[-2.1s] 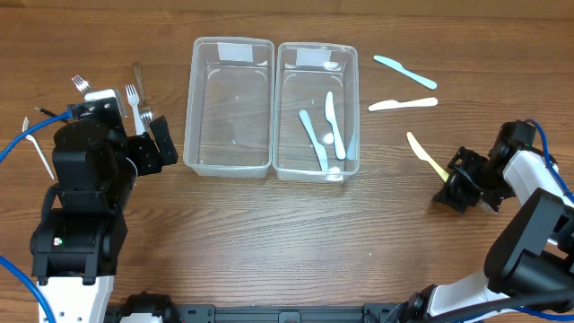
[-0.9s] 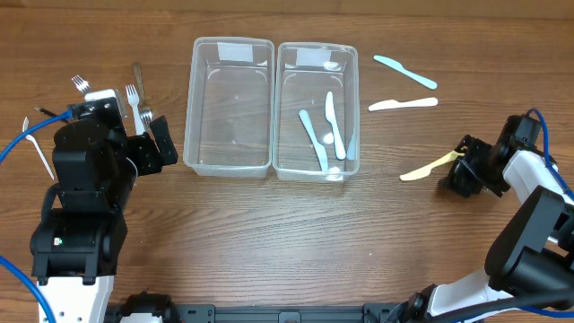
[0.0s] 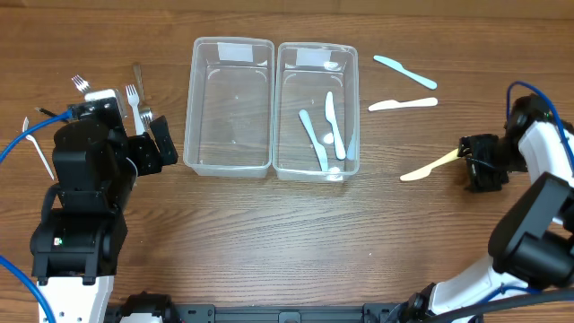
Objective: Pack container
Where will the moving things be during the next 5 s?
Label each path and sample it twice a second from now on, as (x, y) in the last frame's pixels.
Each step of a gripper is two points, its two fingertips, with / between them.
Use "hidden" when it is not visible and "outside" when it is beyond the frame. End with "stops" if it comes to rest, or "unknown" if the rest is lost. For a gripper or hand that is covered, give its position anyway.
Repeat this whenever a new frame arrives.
yellow plastic knife: (432, 165) (432, 165) (432, 165) (432, 165) (432, 165) (431, 165) (432, 166) (435, 153) (408, 125) (351, 116) (330, 130)
right gripper: (466, 188)/(459, 150) (470, 163)/(452, 125) (464, 170)/(445, 134) (460, 173)/(443, 139) (459, 174)/(443, 141) (457, 169)/(448, 150) (457, 163)/(452, 155) (459, 146)/(454, 139) (424, 107)/(418, 103) (355, 93)/(348, 92) (339, 96)/(327, 94)

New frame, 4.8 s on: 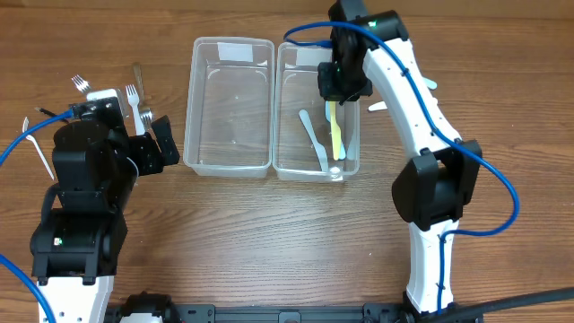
yellow plastic knife: (335, 127) (324, 135) stops
white plastic knife: (403, 104) (403, 104) (403, 104) (403, 104) (403, 104) (402, 107) (403, 111) (405, 114) (410, 105) (397, 56) (326, 70)
right gripper: (336, 102)/(329, 102) (343, 86)/(323, 81) (500, 50)/(486, 27) (452, 101)/(437, 70) (432, 111)/(417, 86) (425, 119)/(413, 95) (420, 116)/(415, 107) (419, 114)/(415, 107) (423, 103)/(420, 96) (413, 47)/(407, 41) (334, 58)/(326, 56)

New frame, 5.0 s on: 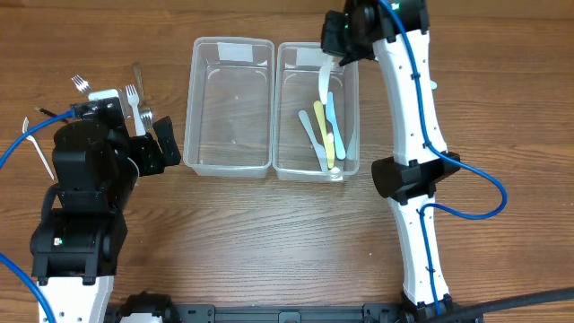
white plastic knife: (326, 70) (352, 106) (345, 125) (340, 129) (335, 134) (329, 138) stops
right gripper: (334, 58)/(326, 56) (359, 87)/(352, 86) (353, 108)/(339, 104) (367, 83)/(355, 73) (381, 59)/(372, 42) (395, 35)/(388, 11) (450, 36)/(448, 13) (435, 62)/(430, 39) (422, 83)/(416, 61) (418, 83)/(413, 62) (417, 81)/(413, 61)

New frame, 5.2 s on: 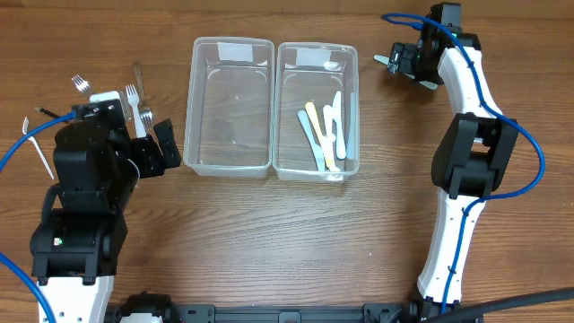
light blue plastic knife: (405, 72) (405, 74) (406, 74) (406, 74) (406, 74) (406, 74) (406, 74) (407, 74) (407, 74) (416, 50) (401, 52)
right gripper: (417, 81)/(413, 61) (413, 86)/(414, 63) (411, 93)/(418, 70) (410, 92)/(417, 71) (410, 90)/(417, 73) (409, 88)/(415, 75) (406, 84)/(413, 79) (405, 82)/(413, 80) (405, 82)/(413, 80) (413, 62)/(422, 62) (397, 66)/(406, 67)

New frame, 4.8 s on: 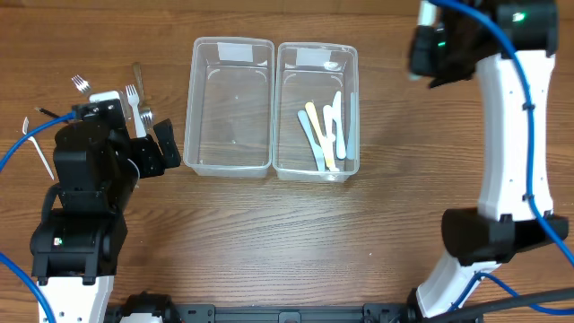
light blue plastic knife: (422, 36) (370, 76) (319, 117) (307, 125) (295, 133) stops
left gripper: (138, 187)/(129, 148) (138, 187)/(129, 148) (138, 187)/(129, 148) (139, 190)/(130, 152) (139, 193)/(131, 155) (118, 179)/(106, 145) (68, 156)/(52, 126) (34, 153)/(16, 127) (29, 170)/(11, 145) outside outside
right gripper: (418, 50)/(427, 52) (367, 89)/(375, 90) (316, 128)/(324, 128) (386, 119)/(395, 106) (456, 109)/(466, 83) (495, 127)/(504, 99) (484, 136)/(493, 107) (477, 142)/(486, 111) stops

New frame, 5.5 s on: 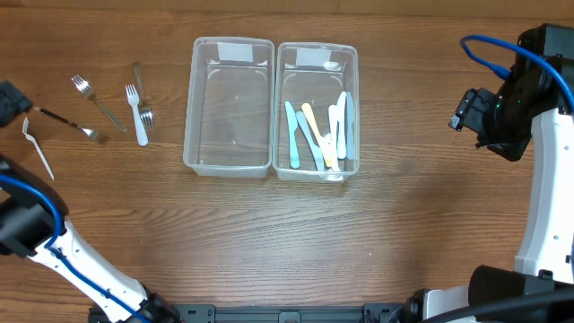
thin white plastic fork: (37, 147) (37, 147) (37, 147) (39, 147) (40, 147) (73, 108) hidden hidden (250, 118) (247, 122) (247, 122)
left gripper: outside (27, 156)/(43, 135) (28, 156)/(45, 136) (33, 152)/(44, 141) (37, 150)/(43, 144) (69, 110)/(75, 105) (237, 85)/(244, 84) (244, 101)/(251, 101) (237, 104)/(250, 104) (151, 102)/(170, 92) (49, 111)/(65, 90)

